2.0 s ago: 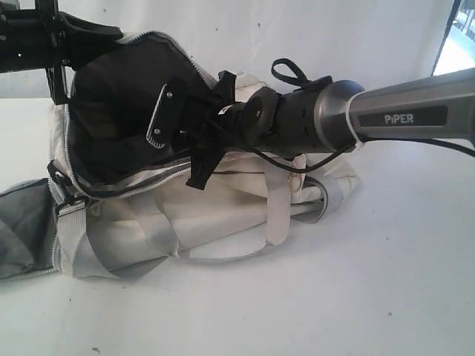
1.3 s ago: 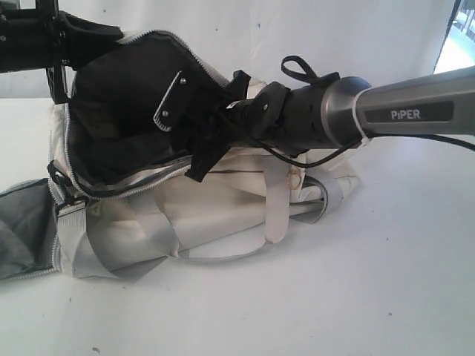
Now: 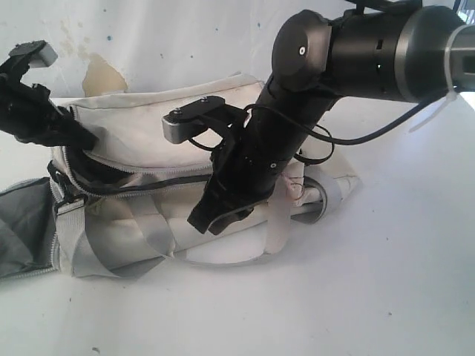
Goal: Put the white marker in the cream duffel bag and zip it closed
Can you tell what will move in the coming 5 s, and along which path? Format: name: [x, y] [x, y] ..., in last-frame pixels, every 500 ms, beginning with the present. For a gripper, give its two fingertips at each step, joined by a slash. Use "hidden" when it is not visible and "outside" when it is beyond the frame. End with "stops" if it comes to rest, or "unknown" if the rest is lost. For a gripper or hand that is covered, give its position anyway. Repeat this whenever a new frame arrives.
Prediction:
robot's left gripper: [93, 144]/[95, 144] [71, 154]/[104, 161] [45, 113]/[89, 117] [130, 152]/[170, 159] [221, 178]/[266, 189] [235, 205]/[276, 213] [249, 198]/[292, 203] [244, 188]/[283, 190] [255, 182]/[282, 177] [266, 194]/[281, 192] [262, 200]/[276, 197]
robot's right gripper: [207, 231]/[213, 226] [214, 218]/[221, 214] [247, 209]/[255, 207] [292, 167]/[300, 167] [309, 163]/[317, 163] [311, 163]/[318, 163] [311, 162]/[319, 162] [311, 161]/[319, 161] [310, 157]/[318, 157] stops

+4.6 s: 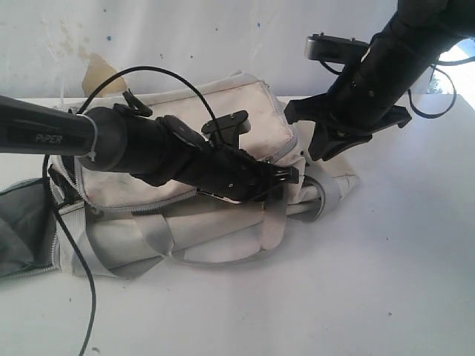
cream duffel bag: [171, 181] [171, 182] [171, 184] [171, 184] [171, 184] [171, 185] [172, 186] [174, 186] [179, 183] stops
robot's left gripper: [267, 195]/[282, 193] [260, 201]/[273, 197] [262, 213]/[275, 209] [257, 219]/[270, 216] [238, 205]/[250, 200] [207, 216]/[220, 215] [156, 202]/[170, 206] [124, 183]/[139, 186] [130, 229]/[130, 229] [147, 166]/[156, 179] [164, 169]/[163, 198]
robot's right gripper: [310, 157]/[318, 157] [304, 153]/[314, 153] [269, 144]/[295, 152] [275, 156]/[292, 162] [281, 157]/[285, 159] [282, 160]/[285, 161] [290, 157]/[294, 158] [298, 150]/[301, 152] [303, 131]/[306, 133] [301, 136]/[305, 138] [301, 136]/[305, 138]

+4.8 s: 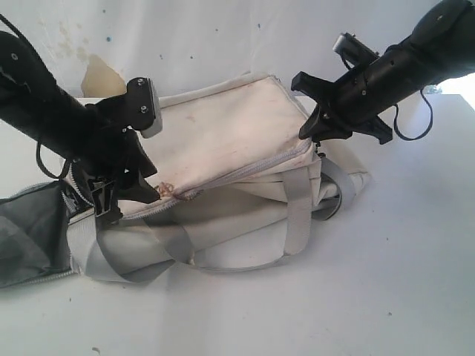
cream duffel bag: [180, 182] [180, 182] [180, 182] [180, 182] [179, 182] [176, 184] [174, 187] [174, 187] [173, 190] stops
robot's left gripper: [155, 175]/[157, 202] [179, 179]/[177, 208] [174, 192]/[173, 208] [166, 195]/[167, 199] [149, 197]/[150, 200] [176, 198]/[178, 200] [213, 149]/[215, 151] [216, 154]/[218, 156] [210, 163]/[211, 164] stops
robot's right gripper: [301, 136]/[305, 138] [301, 136]/[305, 138] [301, 136]/[304, 138] [301, 136]/[304, 138] [300, 136]/[303, 137] [289, 126]/[292, 128] [284, 129]/[287, 130] [276, 121]/[291, 121] [271, 139]/[282, 118] [288, 131]/[316, 115] [228, 167]/[236, 131]

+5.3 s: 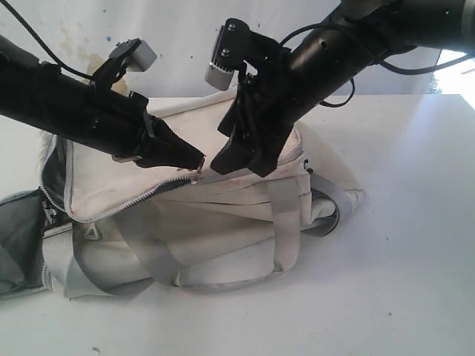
cream duffel bag: [172, 191] [172, 192] [173, 196] [177, 200] [178, 201] [182, 203] [191, 208] [198, 209] stops
robot's left gripper: [202, 162]/[203, 163] [206, 151]/[208, 152] [209, 157]/[210, 158] [168, 170]/[170, 170] [149, 191]/[151, 191] [135, 202]/[137, 203] [115, 203]/[117, 204] [101, 189]/[104, 189] [142, 132]/[144, 131] [149, 104]/[151, 103] [147, 112]/[148, 112]
robot's right gripper: [215, 171]/[221, 136] [213, 189]/[217, 157] [223, 175]/[223, 171] [240, 171]/[241, 168] [236, 167]/[237, 164] [245, 161]/[247, 158] [276, 154]/[278, 151] [294, 148]/[296, 146] [272, 126]/[290, 111] [227, 132]/[251, 108] [170, 151]/[193, 120]

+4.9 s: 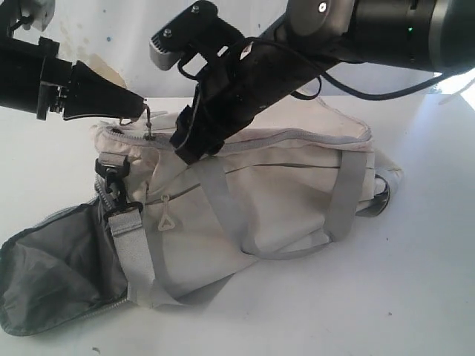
robot's left gripper: [147, 112]/[148, 112] [151, 91]/[152, 90] [149, 88]/[150, 86] [125, 122]/[128, 120] [86, 103]/[88, 101] [69, 93]/[72, 92] [58, 78]/[77, 73] [40, 74]/[76, 66] outside/[27, 91] outside outside
robot's right gripper: [177, 144]/[202, 114] [164, 157]/[185, 129] [171, 150]/[173, 146] [193, 168]/[196, 164] [198, 171]/[200, 168] [190, 155]/[192, 151] [184, 172]/[197, 157] [180, 158]/[213, 140] [264, 149]/[267, 148] [375, 126]/[375, 126] [452, 126]/[453, 126]

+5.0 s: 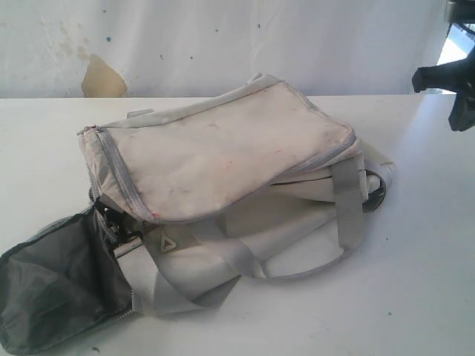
robot's right gripper: [452, 126]/[453, 126] outside outside outside outside outside outside outside outside outside outside

